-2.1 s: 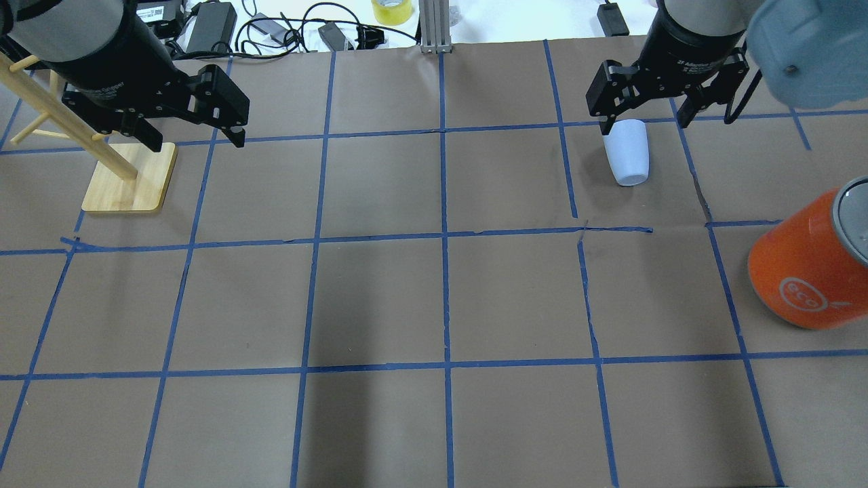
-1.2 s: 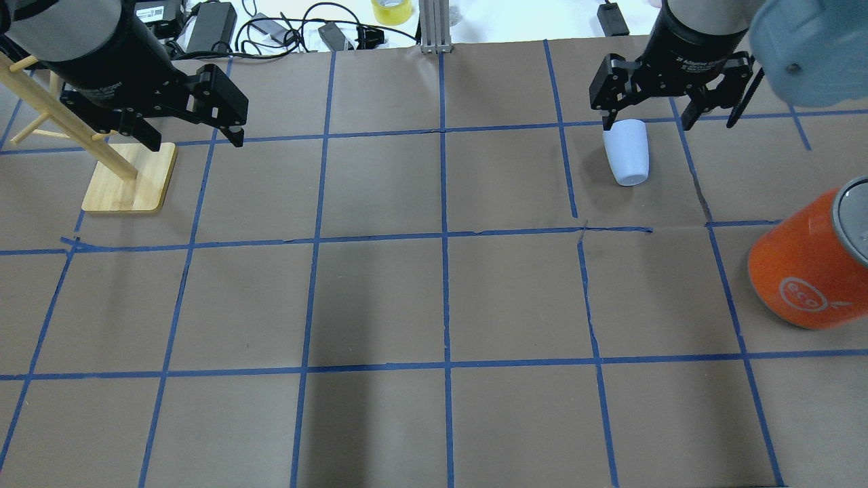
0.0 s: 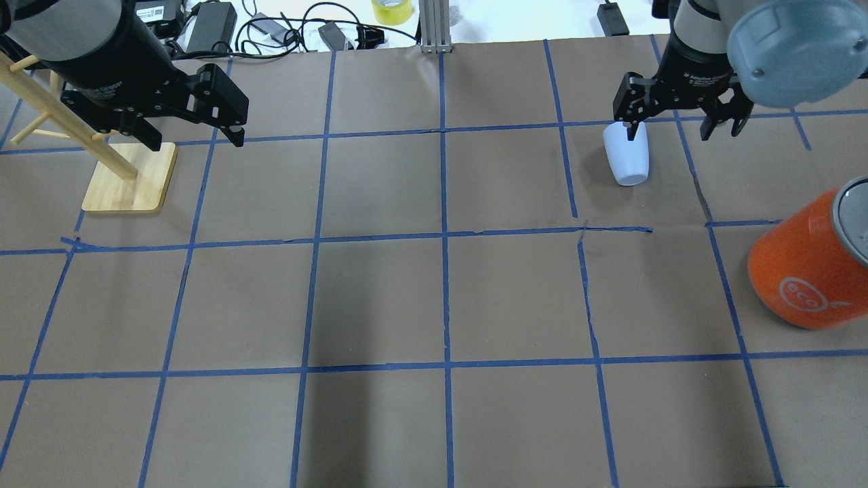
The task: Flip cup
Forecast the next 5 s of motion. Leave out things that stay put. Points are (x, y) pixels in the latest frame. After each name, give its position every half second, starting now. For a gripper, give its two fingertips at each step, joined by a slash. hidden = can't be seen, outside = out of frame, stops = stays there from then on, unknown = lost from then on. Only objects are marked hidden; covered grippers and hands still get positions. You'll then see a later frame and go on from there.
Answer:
pale blue cup: (627, 152) (627, 152) (627, 152) (625, 152) (617, 146) (599, 128) (524, 129) (457, 144) (410, 167) (387, 186) (374, 192)
robot's right gripper: (633, 134)/(700, 134) (629, 140)/(685, 143) (605, 151)/(653, 156) (603, 156)/(649, 159) (605, 149)/(646, 152) (589, 127)/(627, 127) (507, 133)/(541, 117) (441, 161)/(462, 131) (397, 190)/(410, 157) (380, 207)/(389, 173) (378, 208)/(389, 166)

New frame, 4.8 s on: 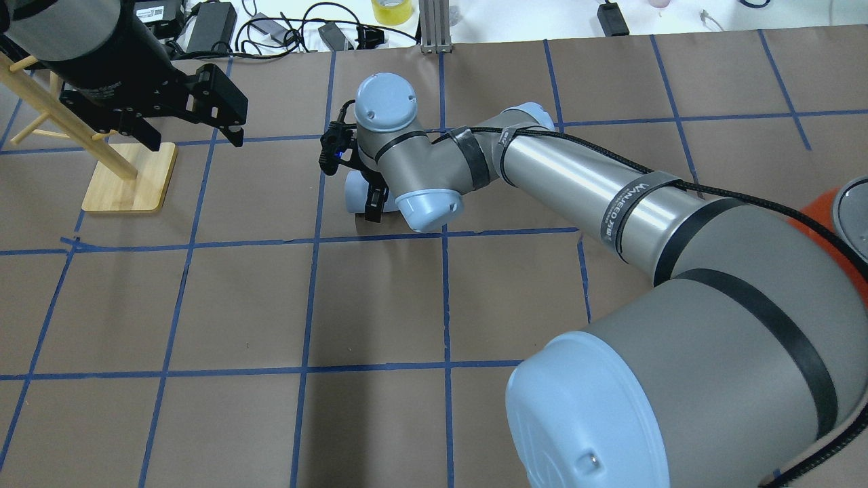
robot's left gripper: (162, 145)/(237, 139) (162, 145)/(236, 139) (160, 144)/(234, 139) (164, 148)/(236, 142) (221, 160)/(281, 150) (271, 165)/(315, 153) (304, 168)/(340, 153) (320, 173)/(352, 159) (336, 183)/(365, 167) (351, 189)/(376, 170) (367, 187)/(384, 169)
robot's right gripper: (378, 210)/(388, 170) (384, 194)/(400, 151) (455, 182)/(494, 147) (570, 161)/(627, 140) (613, 161)/(680, 146) (608, 144)/(683, 140) (622, 128)/(702, 125) (622, 132)/(702, 129) (631, 129)/(711, 127) (638, 125)/(717, 124) (633, 131)/(712, 131)

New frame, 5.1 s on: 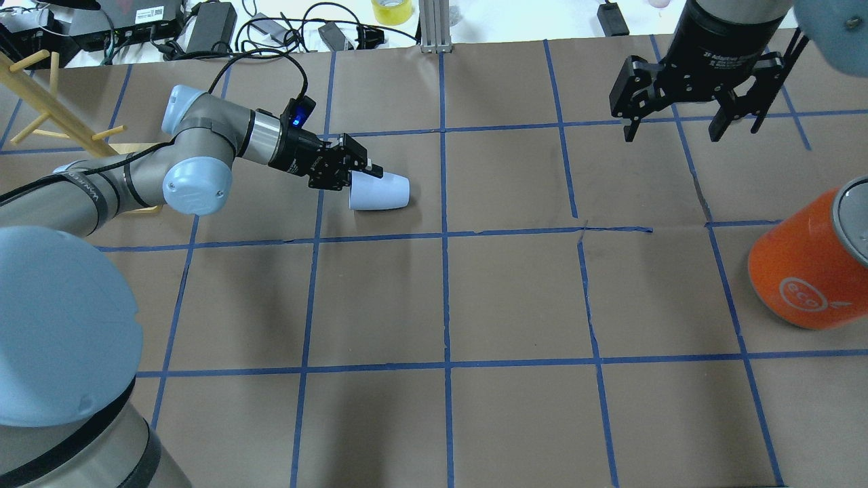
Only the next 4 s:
pale blue cup: (378, 191) (371, 181) (342, 176) (281, 170) (248, 169) stops
robot's left gripper: (370, 185)/(384, 171) (375, 170)/(376, 168) (346, 159)/(348, 158) (283, 163)/(285, 162) (263, 163)/(265, 163) (256, 163)/(265, 163) (229, 147)/(269, 149) (215, 129)/(265, 134) (195, 136)/(261, 139)
robot's right gripper: (631, 135)/(709, 135) (628, 140)/(706, 140) (627, 138)/(706, 137) (605, 149)/(684, 144) stops

